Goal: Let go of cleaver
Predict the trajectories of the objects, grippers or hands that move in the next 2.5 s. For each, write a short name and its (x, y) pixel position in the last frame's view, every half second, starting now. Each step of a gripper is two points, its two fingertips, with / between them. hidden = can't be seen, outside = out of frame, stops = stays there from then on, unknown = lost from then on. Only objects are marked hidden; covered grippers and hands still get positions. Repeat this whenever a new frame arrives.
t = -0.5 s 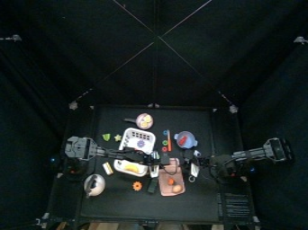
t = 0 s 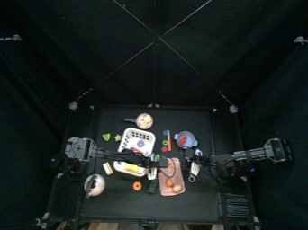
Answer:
white toy cleaver: (176, 165) (177, 164) (180, 166) (184, 162) (186, 160) (187, 161)
orange toy carrot piece: (169, 162) (168, 165) (168, 170) (165, 169) (165, 167) (165, 166)
orange toy carrot piece: (169, 183) (169, 183) (170, 183) (173, 181) (176, 181) (177, 182)
robot's left gripper: (162, 169)/(161, 176) (162, 163)/(162, 173) (157, 154)/(157, 164) (146, 149)/(147, 159) (143, 149)/(144, 159) (143, 149)/(144, 159)
robot's right gripper: (183, 165)/(184, 163) (184, 165)/(185, 163) (188, 168)/(189, 167) (191, 166)/(192, 166) (192, 165)/(195, 165) (192, 165)/(199, 164)

